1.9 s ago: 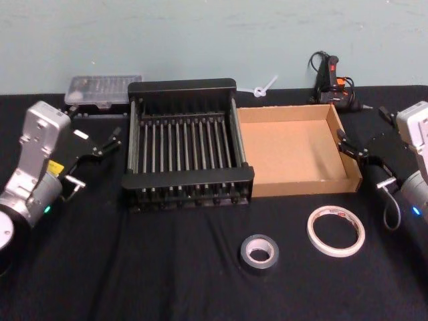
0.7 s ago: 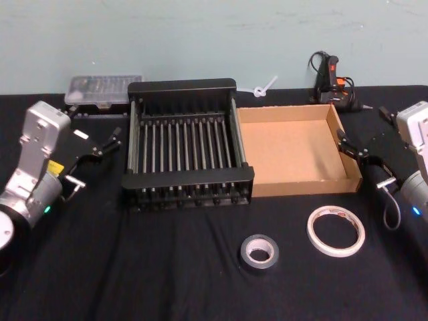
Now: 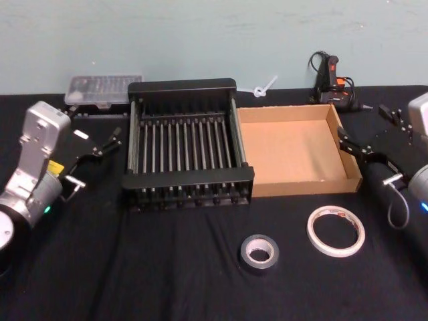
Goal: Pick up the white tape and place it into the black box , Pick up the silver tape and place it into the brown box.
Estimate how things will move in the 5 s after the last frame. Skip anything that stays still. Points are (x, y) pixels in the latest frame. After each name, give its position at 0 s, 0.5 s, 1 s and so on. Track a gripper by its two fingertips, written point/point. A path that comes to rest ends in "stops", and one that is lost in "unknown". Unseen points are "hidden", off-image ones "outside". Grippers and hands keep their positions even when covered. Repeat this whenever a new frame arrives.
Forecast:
robot's right gripper: (340, 128)/(378, 109) (347, 140)/(385, 120) (344, 177)/(379, 156) (339, 207)/(372, 186) (334, 218)/(367, 199) (331, 222)/(363, 203) (329, 225)/(361, 207) (329, 225)/(360, 207) (329, 225)/(360, 207) (333, 222)/(355, 210) (343, 218)/(349, 215)

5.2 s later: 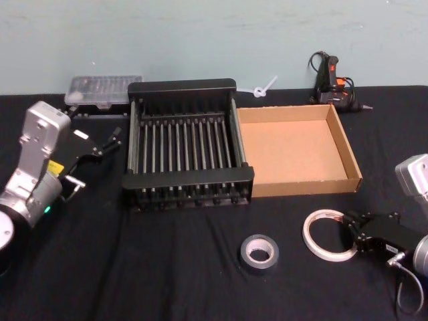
white tape roll: (331, 235) (330, 230) (325, 207) (299, 169) (267, 140) (237, 130) (219, 128) (214, 137) (211, 148) (209, 159) (209, 161)
robot's right gripper: (345, 217)/(348, 216) (344, 218)/(347, 216) (340, 191)/(344, 189) (320, 146)/(324, 144) (280, 119)/(284, 117) (244, 109)/(247, 107) (229, 110)/(232, 107) (229, 110)/(232, 107) (222, 113)/(237, 102) (215, 119)/(243, 97) (215, 120)/(245, 96)

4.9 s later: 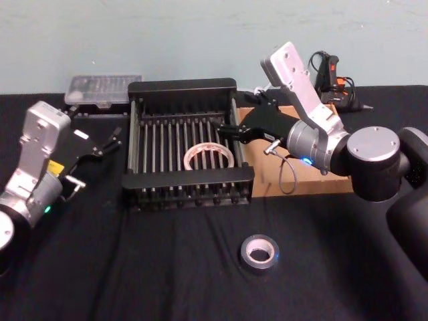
robot's right gripper: (215, 120)/(244, 96) (234, 122)/(264, 99) (269, 148)/(300, 121) (269, 197)/(296, 168) (262, 232)/(287, 201) (260, 246)/(283, 215) (258, 246)/(281, 216) (257, 247)/(280, 218) (253, 250)/(276, 220) stops

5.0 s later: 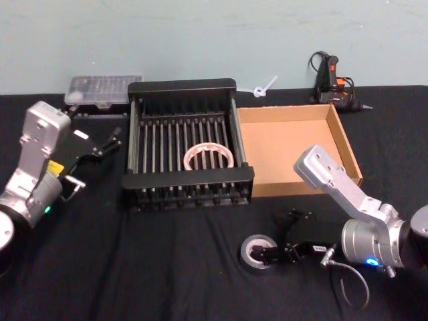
silver tape roll: (259, 254) (259, 253) (264, 249) (265, 241) (287, 181) (299, 149) (300, 154) (300, 158) (301, 162) stops
robot's right gripper: (254, 248)/(277, 219) (257, 243)/(272, 224) (265, 236)/(269, 231) (267, 228)/(271, 224) (291, 169)/(296, 165) (305, 139)/(310, 136) (308, 136)/(313, 133) (306, 136)/(313, 132) (297, 140)/(319, 129) (293, 143)/(325, 126) (300, 122)/(335, 106)

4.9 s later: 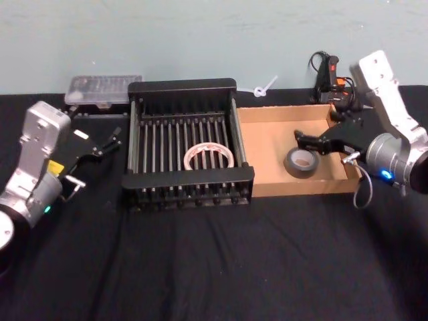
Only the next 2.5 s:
robot's right gripper: (297, 131)/(330, 115) (316, 120)/(355, 103) (327, 132)/(366, 118) stops

